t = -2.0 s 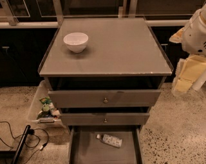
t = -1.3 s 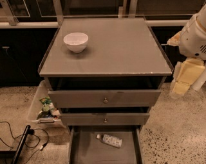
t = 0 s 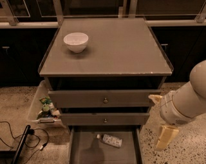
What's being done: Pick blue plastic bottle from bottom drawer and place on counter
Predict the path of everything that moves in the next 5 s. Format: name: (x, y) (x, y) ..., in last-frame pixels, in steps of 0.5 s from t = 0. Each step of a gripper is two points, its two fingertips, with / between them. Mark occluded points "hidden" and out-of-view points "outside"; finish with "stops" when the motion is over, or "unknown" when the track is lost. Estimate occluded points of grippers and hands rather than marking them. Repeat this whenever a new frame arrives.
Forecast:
robot gripper: (149, 96)/(157, 150) (142, 113)/(148, 160) (137, 126)/(140, 163) (135, 130)/(137, 163) (132, 132)/(132, 163) (128, 134)/(126, 163) (125, 135)/(122, 163) (125, 135)/(121, 163) (124, 131)/(120, 160) (123, 127)/(121, 155) (121, 126)/(121, 152)

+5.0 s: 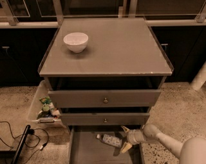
clear plastic bottle with white cap: (113, 141) (113, 141) (113, 141) (113, 141) (113, 141) (112, 141) (111, 140) (111, 139) (113, 141) (116, 143) (119, 146)
robot gripper: (121, 126)/(121, 152) (119, 127)/(119, 153) (118, 129)/(118, 155) (118, 128)/(115, 154) (117, 129)/(113, 154) (115, 132)/(112, 149) (114, 135)/(111, 145) (114, 134)/(112, 145) (117, 136)/(114, 147) (121, 138)/(118, 151) (125, 141)/(122, 154)

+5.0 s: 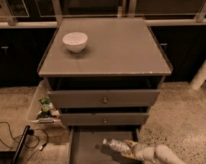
clear plastic bottle with white cap: (119, 146) (123, 146) (129, 137) (130, 136) (132, 125) (136, 114) (143, 105) (141, 100) (138, 84) (135, 63) (138, 48)
robot gripper: (125, 141)/(122, 154) (129, 140)/(127, 155) (136, 131)/(135, 147) (137, 130)/(135, 145) (139, 118)/(138, 134) (143, 104)/(145, 123) (147, 94)/(154, 113) (145, 89)/(152, 108) (142, 71)/(149, 90) (138, 51)/(145, 70) (142, 36)/(148, 56)

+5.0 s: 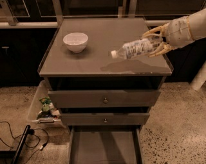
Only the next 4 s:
clear plastic bottle with white cap: (138, 48) (134, 49) (130, 50) (127, 52) (127, 52) (127, 53) stops
robot gripper: (142, 36)/(148, 56) (138, 38)/(143, 57) (135, 41)/(137, 58) (133, 43)/(134, 59) (133, 45)/(133, 60) (134, 46)/(133, 61) (134, 46)/(133, 61) (135, 45)/(133, 63) (137, 40)/(132, 69)

